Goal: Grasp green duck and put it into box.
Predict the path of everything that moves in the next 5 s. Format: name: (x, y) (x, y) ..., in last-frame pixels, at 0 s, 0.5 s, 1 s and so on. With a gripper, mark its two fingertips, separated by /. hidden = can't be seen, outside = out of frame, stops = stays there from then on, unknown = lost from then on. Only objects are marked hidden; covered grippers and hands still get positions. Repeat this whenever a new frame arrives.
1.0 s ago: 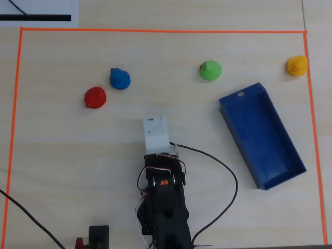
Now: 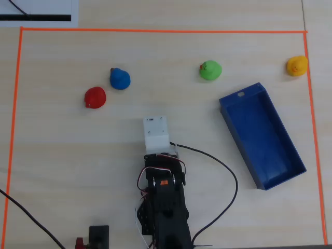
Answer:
gripper: (160, 156)/(158, 156) (160, 156)/(158, 156) (160, 156)/(158, 156) (160, 156)/(158, 156) (160, 156)/(157, 156) (169, 121)/(163, 121) (200, 70)/(188, 66) (216, 65)/(197, 58) (219, 66)/(200, 59) (218, 69)/(199, 63) (220, 69)/(216, 68)

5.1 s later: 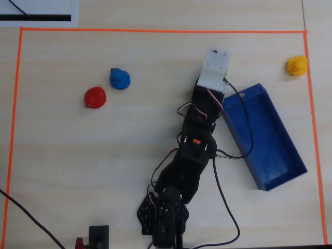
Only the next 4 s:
green duck: (217, 71) hidden hidden hidden hidden (256, 127) stops
gripper: (220, 69)/(216, 68) (242, 59)/(239, 57) (282, 109)/(280, 107) (262, 124)/(260, 122) (266, 121)/(255, 110) (233, 98)/(233, 98) (163, 139)/(163, 139) (162, 155)/(162, 155) (162, 155)/(160, 155)

